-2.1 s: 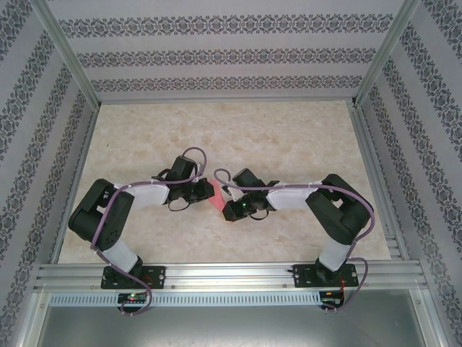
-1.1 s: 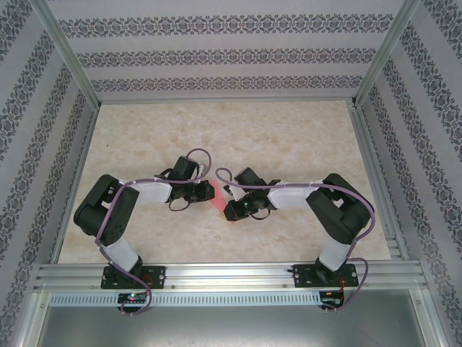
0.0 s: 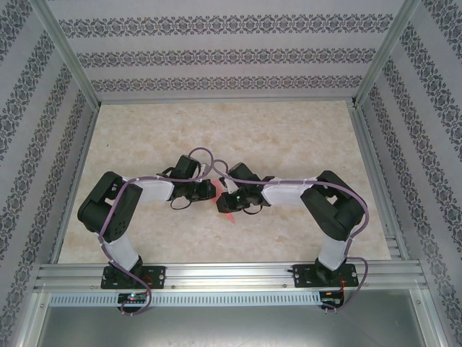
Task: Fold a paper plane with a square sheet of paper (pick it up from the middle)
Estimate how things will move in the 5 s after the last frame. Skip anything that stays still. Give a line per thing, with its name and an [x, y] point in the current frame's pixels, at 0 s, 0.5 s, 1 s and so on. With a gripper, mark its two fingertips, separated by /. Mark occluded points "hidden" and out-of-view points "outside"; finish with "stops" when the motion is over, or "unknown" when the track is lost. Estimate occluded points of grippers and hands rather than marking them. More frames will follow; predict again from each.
robot's left gripper: [214, 195]/[215, 195] [212, 186]/[216, 185] [211, 189]/[214, 188] [210, 190]/[213, 190] [208, 188]/[210, 187] [199, 180]/[200, 180] [212, 185]/[212, 185] [215, 194]/[215, 194] [204, 187]/[204, 187] [204, 178]/[205, 178] [213, 189]/[213, 189]

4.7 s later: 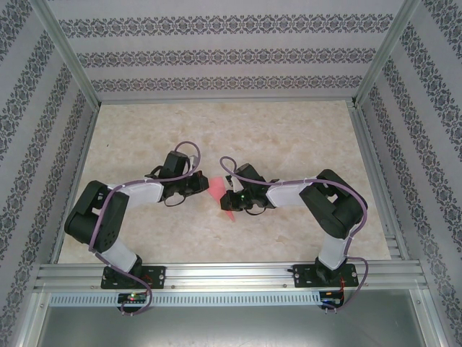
robot's left gripper: [208, 185]/[208, 185] [214, 190]/[214, 190] [214, 189]/[214, 189] [214, 189]/[214, 189] [214, 189]/[214, 189] [214, 189]/[214, 189] [214, 189]/[215, 189] [213, 186]/[215, 186] [207, 178]/[220, 175] [214, 190]/[228, 190] [212, 190]/[220, 190]
robot's right gripper: [222, 207]/[223, 207] [222, 207]/[224, 207] [218, 201]/[219, 201] [228, 213]/[229, 213] [225, 208]/[227, 208] [219, 206]/[220, 206] [228, 219]/[229, 219] [234, 211]/[240, 210] [251, 174]/[268, 176] [259, 174]/[280, 178] [260, 175]/[280, 179]

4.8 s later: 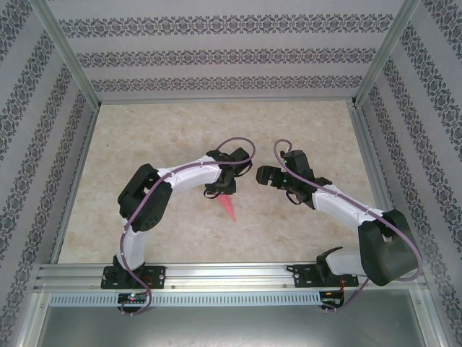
pink folded paper plane: [222, 192] [230, 188] [237, 185] [241, 186] [239, 193] [234, 194] stops
robot's left gripper: [213, 191]/[223, 191] [214, 190]/[216, 190] [221, 174]/[222, 174] [232, 181]/[232, 181] [227, 188]/[227, 188] [222, 192]/[222, 192] stops
robot's right gripper: [260, 174]/[281, 178] [260, 176]/[280, 181] [264, 174]/[284, 180] [268, 171]/[288, 177] [242, 179]/[256, 182] [227, 190]/[239, 193] [225, 189]/[237, 192] [226, 193]/[238, 195] [229, 197]/[242, 200] [226, 202]/[239, 204] [225, 206]/[235, 207]

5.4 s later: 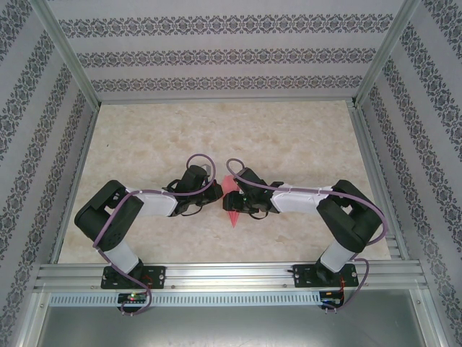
pink folded paper plane: [231, 197] [231, 197] [231, 197] [231, 197] [233, 197] [236, 197] [237, 197] [237, 197] [240, 197] [238, 196] [239, 163]
robot's left gripper: [221, 192]/[221, 192] [222, 192]/[222, 192] [221, 192]/[221, 192] [221, 192]/[221, 192] [221, 192]/[222, 192] [199, 187]/[213, 180] [184, 192]/[204, 182] [180, 194]/[202, 184] [178, 196]/[200, 186] [178, 196]/[200, 186] [171, 196]/[194, 185]
robot's right gripper: [225, 206]/[236, 208] [224, 206]/[238, 207] [227, 206]/[239, 207] [232, 205]/[237, 205] [228, 205]/[235, 205] [237, 200]/[239, 200] [237, 201]/[241, 201] [238, 202]/[239, 202] [241, 201]/[242, 201] [239, 200]/[241, 200] [240, 157]/[241, 157]

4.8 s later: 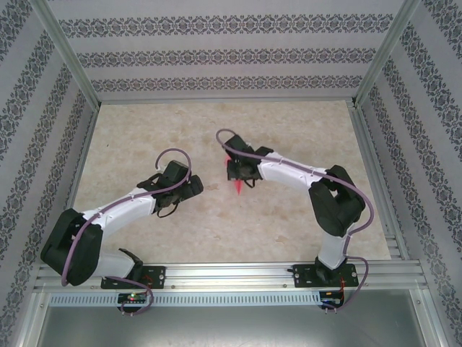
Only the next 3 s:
pink folded paper plane: [235, 169] [245, 153] stops
robot's left gripper: [173, 196]/[196, 186] [171, 196]/[194, 186] [171, 196]/[194, 186] [163, 175]/[187, 165] [126, 166]/[152, 157] [119, 174]/[145, 168] [131, 164]/[157, 162]
robot's right gripper: [237, 174]/[238, 174] [245, 158]/[247, 159] [243, 161]/[248, 161] [239, 134]/[259, 136] [310, 142]/[337, 150] [321, 158]/[346, 167] [310, 151]/[335, 156]

